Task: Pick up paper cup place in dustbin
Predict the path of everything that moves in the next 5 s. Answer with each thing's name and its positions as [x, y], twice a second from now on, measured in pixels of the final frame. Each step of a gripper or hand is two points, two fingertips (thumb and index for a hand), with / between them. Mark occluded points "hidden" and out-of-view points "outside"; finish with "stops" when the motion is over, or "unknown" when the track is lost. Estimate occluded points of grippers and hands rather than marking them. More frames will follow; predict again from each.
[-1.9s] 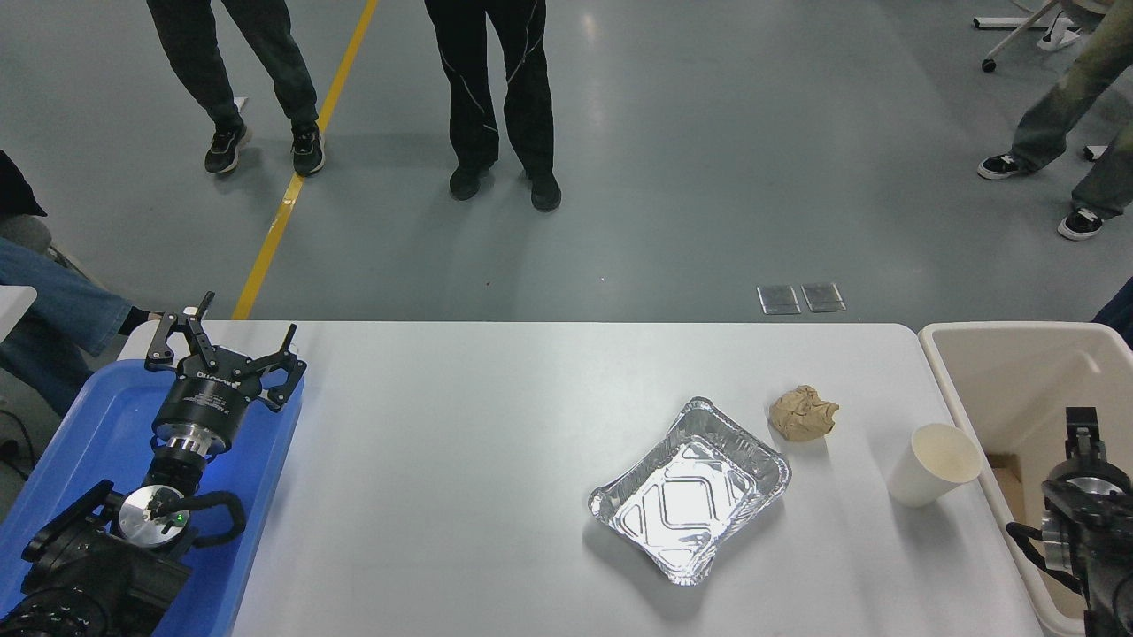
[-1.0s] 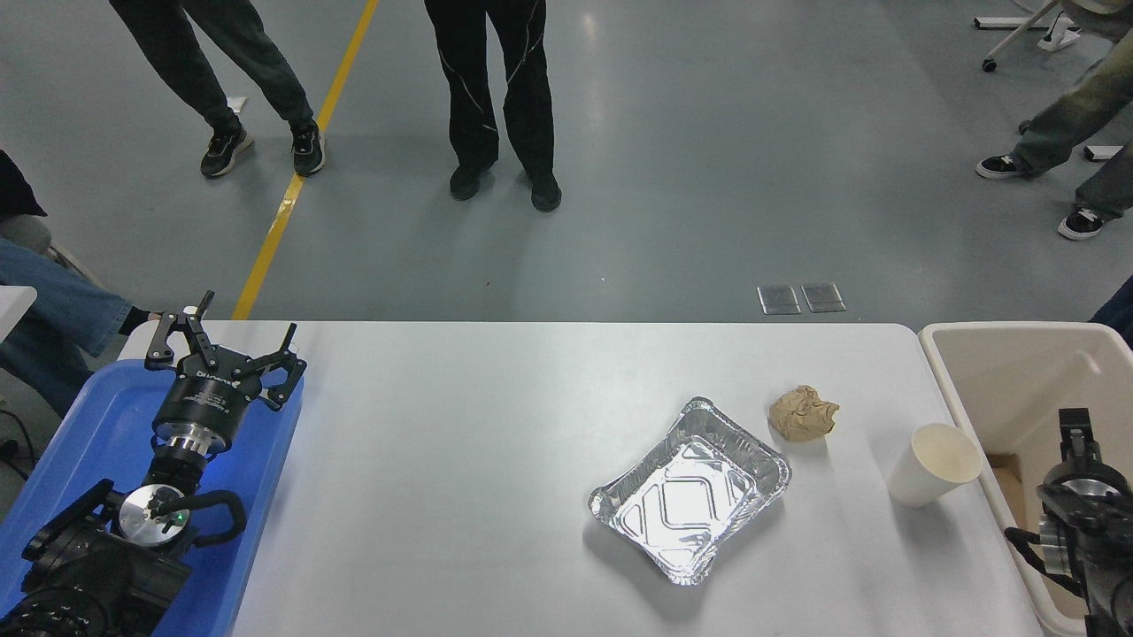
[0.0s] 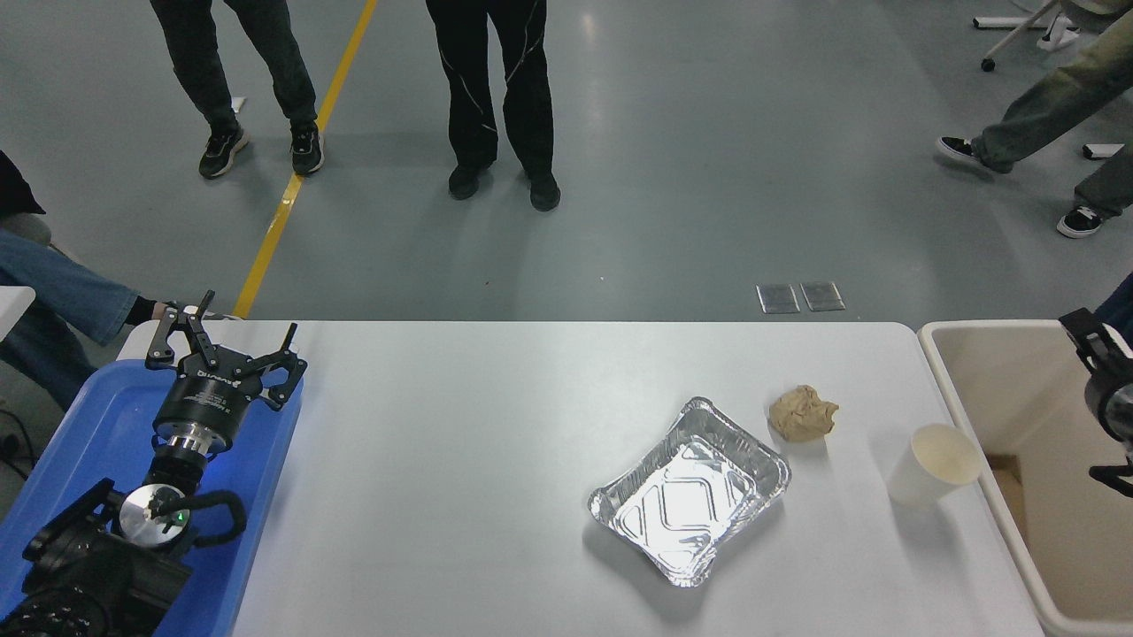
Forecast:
human hand: [181, 308]/[188, 318] [198, 289]/[205, 303] [193, 294]/[198, 308] stops
robot's right gripper: [1089, 341]/[1125, 405] [918, 259]/[982, 293] [760, 324]/[841, 329] [697, 314]/[791, 298] [759, 294]/[858, 280] [855, 363]/[949, 369] [885, 391]/[966, 407] [954, 411]/[1036, 435] [968, 445]/[1051, 472] [957, 461]/[1035, 490] [960, 489]/[960, 489]

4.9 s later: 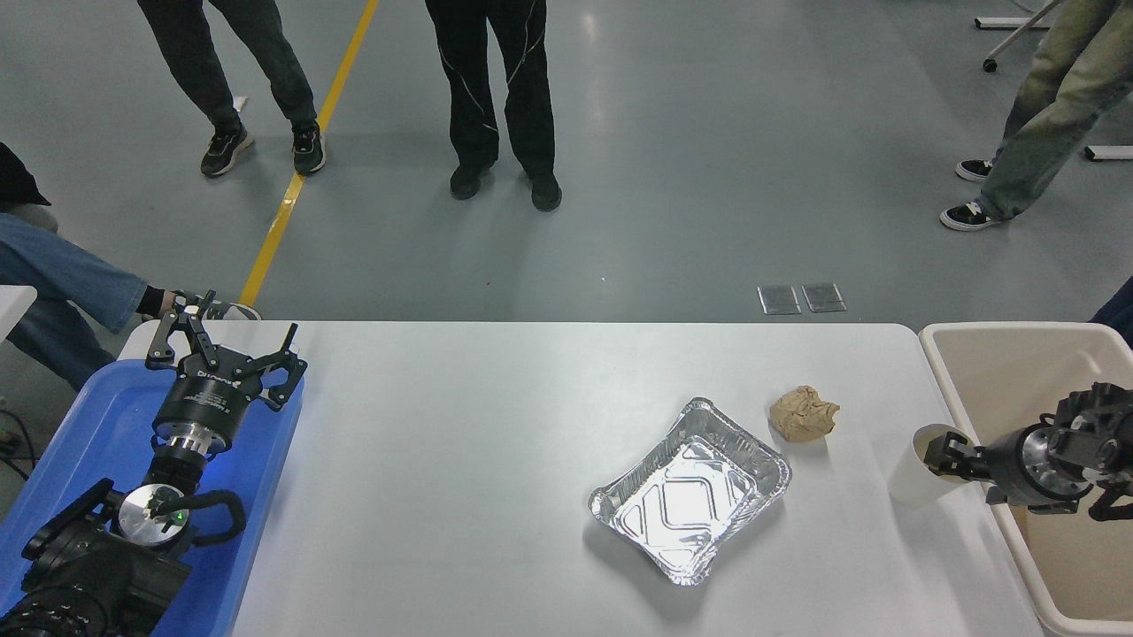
white paper cup: [931, 465] [942, 462] [956, 414] [935, 330] [896, 265] [891, 267] [927, 293] [983, 342] [1031, 394] [1062, 441] [1036, 465]
robot's right gripper: [963, 485]/[963, 485] [958, 487]/[958, 487] [972, 441]/[972, 441] [974, 395]/[974, 395] [893, 278]/[893, 278] [887, 300]/[887, 300] [941, 318]/[941, 318] [998, 367]/[998, 367] [1041, 425]/[1041, 425] [1076, 450]/[1106, 471] [1053, 436]/[1122, 489]

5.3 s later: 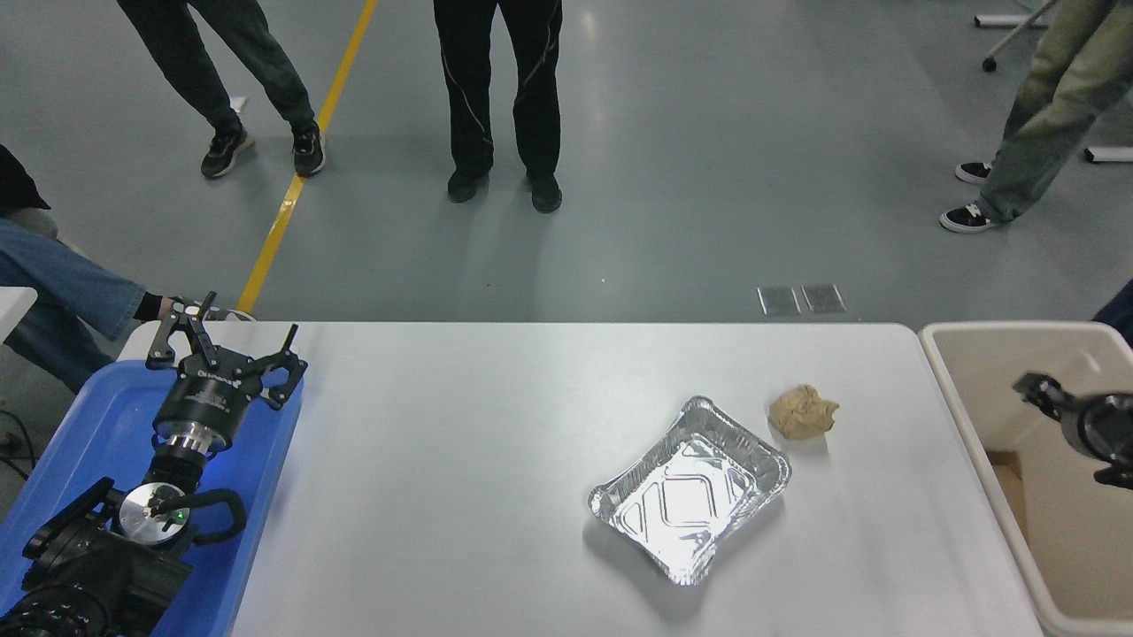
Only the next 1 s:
robot's right gripper: [1038, 402]/[1105, 453] [884, 333]/[953, 370] [770, 344]/[861, 357]

